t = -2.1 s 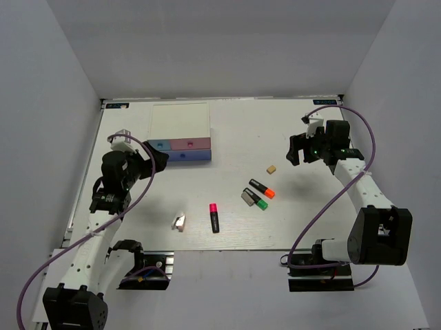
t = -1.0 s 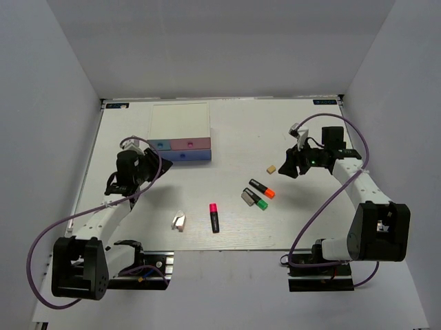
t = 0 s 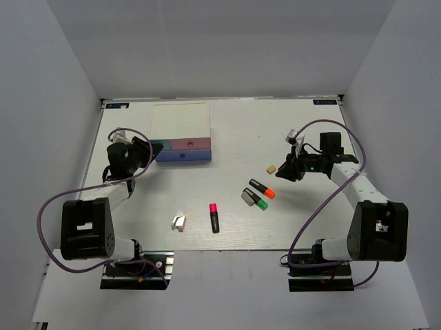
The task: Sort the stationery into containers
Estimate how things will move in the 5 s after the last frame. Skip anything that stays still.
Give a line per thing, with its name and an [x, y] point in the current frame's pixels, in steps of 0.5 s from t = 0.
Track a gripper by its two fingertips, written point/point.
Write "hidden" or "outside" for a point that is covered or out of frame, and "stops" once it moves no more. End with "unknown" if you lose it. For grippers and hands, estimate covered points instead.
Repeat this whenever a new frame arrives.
small yellow eraser: [271, 169] [271, 169] [271, 169] [271, 169] [271, 169] [271, 169] [271, 169] [271, 169] [256, 161] [199, 137] [156, 137]
robot's left gripper: [157, 150]/[162, 146] [160, 150]/[164, 146] [161, 146]/[163, 144] [161, 155]/[163, 153] [158, 164]/[165, 159] [155, 171]/[166, 163] [155, 191]/[167, 181] [155, 197]/[168, 185] [158, 199]/[170, 187] stops
robot's right gripper: [276, 174]/[278, 170] [275, 176]/[277, 172] [275, 176]/[277, 172] [275, 176]/[278, 172] [274, 180]/[281, 169] [279, 170]/[282, 155] [277, 177]/[273, 162] [272, 174]/[269, 168] [261, 160]/[260, 156] [194, 135]/[193, 131] [152, 138]/[152, 133]

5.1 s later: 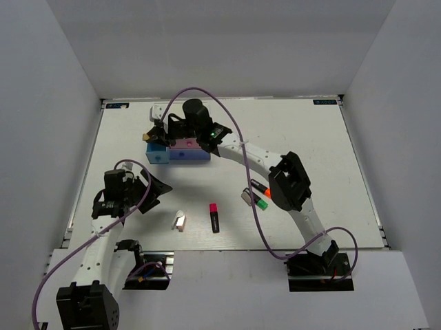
small yellow eraser: [146, 137] hidden hidden [160, 149] stops
grey eraser: [247, 199] [247, 199] [247, 199] [247, 199] [247, 199] [247, 199] [247, 199] [247, 199] [246, 199] [244, 200] [239, 194]
robot's left gripper: [159, 200]/[171, 188] [160, 201]/[172, 189] [160, 201]/[172, 189] [167, 188]/[172, 183] [186, 180]/[193, 176] [218, 195]/[232, 191] [238, 202]/[251, 196] [244, 201]/[253, 196] [240, 205]/[249, 200] [243, 205]/[248, 204] [238, 202]/[243, 201]
robot's right gripper: [147, 139]/[147, 134] [147, 140]/[148, 136] [152, 149]/[154, 137] [165, 128]/[170, 113] [234, 136]/[239, 130] [273, 145]/[278, 142] [286, 160]/[290, 158] [290, 162]/[293, 161] stops

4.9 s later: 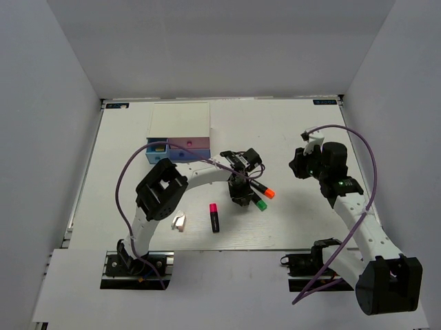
grey eraser: [243, 200] [228, 176] hidden hidden hidden hidden hidden hidden hidden hidden hidden
robot's left gripper: [242, 204]/[247, 203] [226, 175]/[231, 174] [180, 143]/[184, 140] [158, 141]/[162, 137] [156, 148]/[159, 144] [155, 150]/[164, 140] [160, 153]/[160, 153] [158, 162]/[158, 162] [156, 163]/[156, 163] [155, 161]/[155, 161] [156, 154]/[156, 154]

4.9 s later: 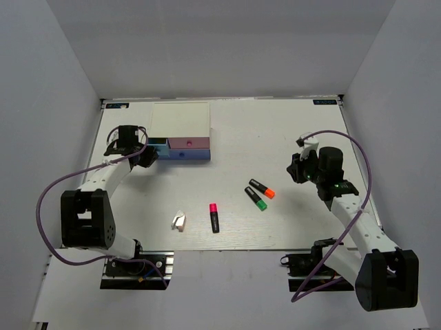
robot's left gripper: [156, 156]/[156, 156] [158, 150]/[158, 150] [159, 150]/[159, 148] [162, 168]/[171, 159] [185, 154]/[191, 153] [186, 148]/[195, 146] [188, 148]/[195, 147] [186, 146]/[193, 145] [188, 146]/[192, 145] [187, 153]/[192, 152] [187, 160]/[191, 159]

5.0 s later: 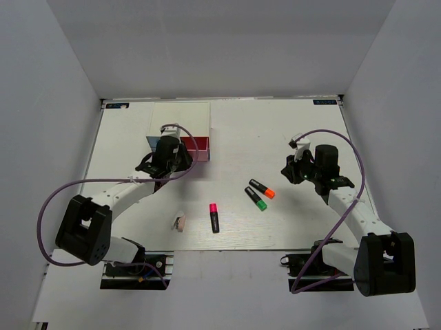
orange-capped highlighter: [262, 188] [262, 188] [262, 188] [262, 188] [261, 181] [225, 128] [201, 138] [188, 148] hidden hidden hidden
robot's left gripper: [187, 159]/[191, 159] [182, 165]/[197, 163] [174, 165]/[192, 162] [167, 188]/[187, 182] [168, 191]/[188, 185] [171, 197]/[190, 193] [170, 197]/[190, 192] [175, 199]/[194, 195] [188, 196]/[208, 194] [203, 214]/[222, 214] [213, 215]/[221, 215]
robot's right gripper: [282, 171]/[285, 169] [274, 175]/[284, 167] [265, 186]/[273, 177] [260, 193]/[267, 183] [262, 188]/[265, 184] [226, 131]/[228, 124] [188, 143]/[189, 136] [185, 145]/[187, 134] [201, 128]/[203, 124] [259, 144]/[261, 142] [271, 150]/[274, 148]

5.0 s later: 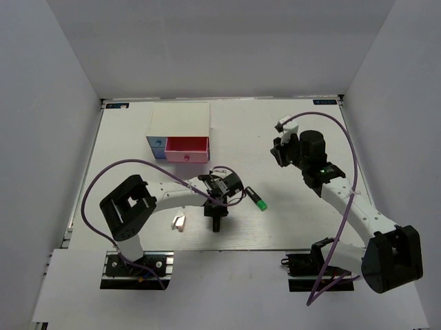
pink-capped highlighter: [216, 217] [230, 201] [221, 149] [204, 136] [190, 136] [187, 142] [187, 149] hidden [188, 151] stops
green-capped highlighter: [256, 199] [256, 199] [256, 199] [256, 199] [256, 199] [256, 199] [256, 199] [256, 199] [256, 196] [249, 187] [213, 147]
robot's left gripper: [213, 215]/[220, 215] [228, 196]/[235, 198] [221, 142]/[227, 146] [204, 129]/[208, 135] [189, 129]/[193, 134] [185, 135]/[192, 142] [176, 119]/[194, 134] [160, 152]/[182, 149] [157, 185]/[174, 172] [167, 192]/[179, 181] [171, 195]/[183, 184]
robot's right gripper: [271, 150]/[274, 148] [273, 158]/[280, 153] [274, 159]/[282, 154] [275, 159]/[283, 154] [276, 158]/[284, 153] [276, 160]/[283, 155] [267, 170]/[276, 161] [250, 195]/[257, 183] [252, 197]/[259, 190] [246, 191]/[248, 186] [207, 147]/[207, 139]

